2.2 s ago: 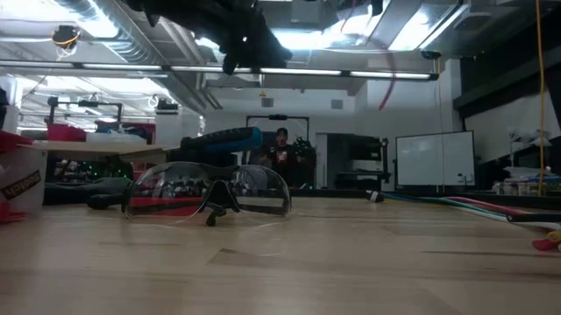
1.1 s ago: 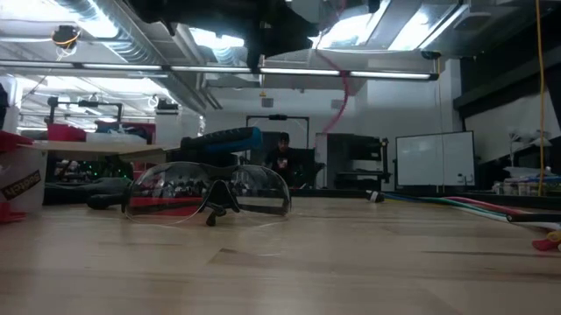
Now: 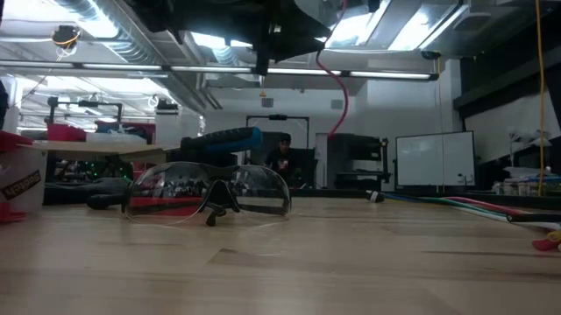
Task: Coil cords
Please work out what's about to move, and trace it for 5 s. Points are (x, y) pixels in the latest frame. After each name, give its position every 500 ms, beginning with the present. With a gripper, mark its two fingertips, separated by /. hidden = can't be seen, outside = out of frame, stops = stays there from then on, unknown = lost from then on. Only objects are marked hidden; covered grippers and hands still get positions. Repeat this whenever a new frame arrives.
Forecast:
black spool with red wire: (330, 54) (328, 54) (329, 54) (329, 54) (329, 54) (320, 50) (311, 45) (302, 40) (297, 45) (291, 38) (291, 38)
robot's left gripper: (323, 45)/(328, 35) (321, 49)/(326, 40) (321, 50)/(326, 41) (320, 54)/(325, 45) (319, 57)/(324, 49) (311, 70)/(312, 70) (273, 83)/(273, 82) (268, 66)/(268, 66) (259, 62)/(259, 62) (258, 65)/(258, 65) (255, 70)/(255, 70)
robot's right gripper: outside outside outside outside outside outside (327, 1)/(327, 2) (315, 45)/(315, 45) (318, 68)/(318, 68) (304, 41)/(304, 41) (302, 39)/(302, 39)

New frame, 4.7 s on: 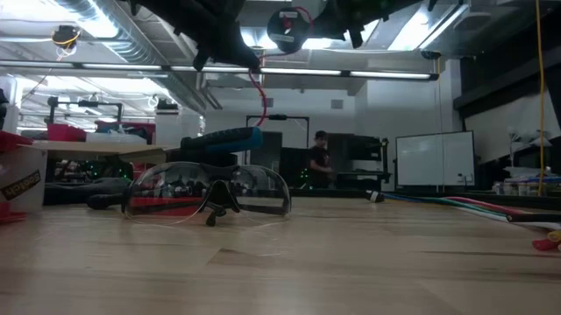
black spool with red wire: (288, 30) (293, 44) (288, 43) (284, 48) (284, 55) (286, 65) (278, 76) (265, 69) (261, 57) (262, 46) (269, 36)
robot's left gripper: (258, 65)/(258, 65) (253, 72)/(253, 72) (257, 66)/(257, 66) (252, 66)/(252, 66) (250, 69)/(250, 69) (239, 52)/(239, 52) (255, 27)/(255, 27) (277, 44)/(277, 44) (284, 50)/(284, 50) (270, 74)/(270, 74) (266, 79)/(271, 76)
robot's right gripper: (302, 37)/(302, 37) (307, 50)/(307, 50) (302, 50)/(302, 50) (298, 59)/(298, 59) (295, 52)/(295, 52) (303, 69)/(303, 69) (292, 86)/(292, 86) (279, 79)/(279, 79) (277, 61)/(277, 61) (278, 51)/(278, 51) (279, 40)/(279, 40)

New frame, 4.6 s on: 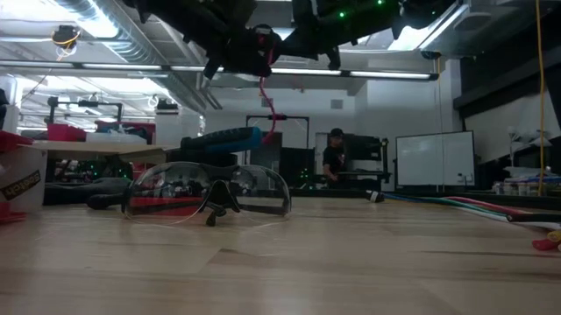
black spool with red wire: (262, 44) (271, 34) (280, 24) (283, 17) (283, 11) (280, 7) (278, 7) (282, 25) (290, 57) (294, 73) (279, 85)
robot's left gripper: (269, 75)/(270, 75) (266, 80)/(271, 75) (271, 75)/(276, 68) (283, 60)/(288, 50) (293, 62)/(298, 52) (294, 60)/(299, 50) (285, 77)/(285, 77) (268, 94)/(268, 94) (253, 79)/(253, 79) (258, 67)/(258, 67) (265, 57)/(265, 57)
robot's right gripper: (278, 51)/(278, 51) (282, 35)/(282, 35) (294, 28)/(294, 28) (293, 26)/(293, 26) (291, 19)/(291, 19) (290, 11)/(290, 12) (290, 14)/(290, 14) (295, 34)/(295, 35) (308, 64)/(308, 64) (312, 75)/(312, 75) (297, 92)/(297, 92)

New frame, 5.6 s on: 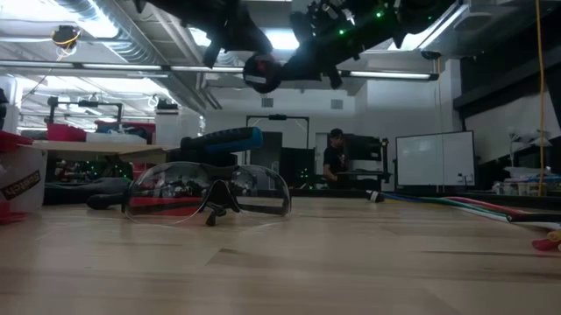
black spool with red wire: (262, 73) (258, 52) (265, 33) (269, 28) (270, 28) (270, 25) (272, 21) (272, 17) (273, 20) (281, 33) (278, 55)
robot's left gripper: (272, 47)/(272, 47) (278, 46)/(278, 46) (274, 58)/(277, 52) (262, 78)/(265, 74) (251, 91)/(255, 84) (265, 77)/(272, 64) (277, 69)/(284, 54) (280, 65)/(285, 50) (269, 79)/(270, 79) (251, 93)/(251, 93) (253, 73)/(253, 73)
robot's right gripper: (278, 80)/(278, 80) (272, 57)/(272, 57) (278, 42)/(278, 42) (284, 37)/(284, 37) (284, 37)/(284, 37) (283, 35)/(283, 35) (282, 28)/(282, 28) (282, 25)/(282, 25) (287, 25)/(287, 25) (301, 47)/(301, 47) (310, 67)/(310, 67)

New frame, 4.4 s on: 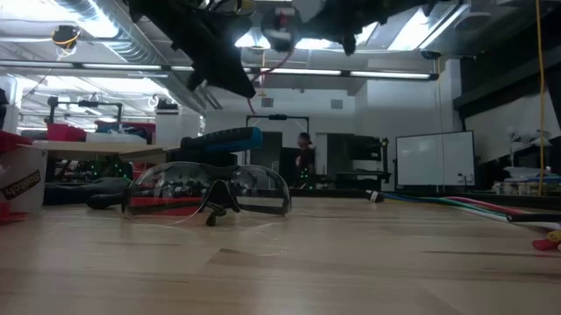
black spool with red wire: (281, 29) (279, 50) (276, 72) (272, 80) (266, 67) (259, 54) (258, 31) (256, 17) (257, 8) (256, 6) (260, 2)
robot's left gripper: (253, 95)/(253, 95) (250, 78)/(250, 78) (262, 62)/(262, 62) (266, 57)/(266, 57) (274, 51)/(274, 51) (280, 44)/(280, 43) (280, 45)/(282, 42) (275, 57)/(276, 55) (252, 74)/(252, 74) (237, 68)/(237, 68) (195, 53)/(196, 53)
robot's right gripper: (296, 35)/(296, 35) (310, 67)/(310, 67) (304, 85)/(304, 85) (285, 90)/(285, 90) (278, 74)/(278, 74) (274, 60)/(274, 60) (270, 38)/(270, 38) (270, 29)/(270, 29) (272, 19)/(272, 19) (269, 16)/(269, 16) (269, 6)/(269, 6)

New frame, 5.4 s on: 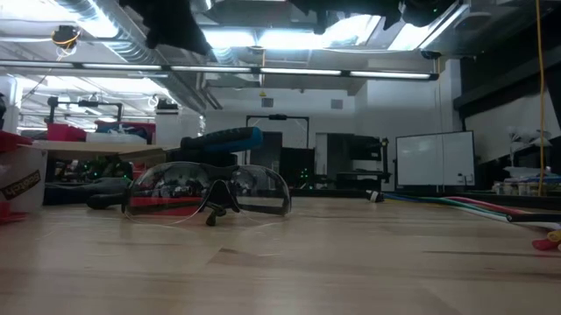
black spool with red wire: hidden (275, 4) hidden hidden (273, 1) (273, 3) (273, 3) (273, 2) (274, 1) (268, 1) (254, 2)
robot's left gripper: (207, 53)/(209, 50) (247, 57)/(252, 46) (254, 36)/(256, 28) (262, 13)/(263, 3) (248, 25)/(249, 16) (249, 18)/(249, 10) outside outside outside outside outside
robot's right gripper: outside outside outside outside (280, 3)/(280, 3) (284, 8)/(284, 8) (285, 9)/(285, 9) outside outside outside/(283, 2) outside/(282, 3)

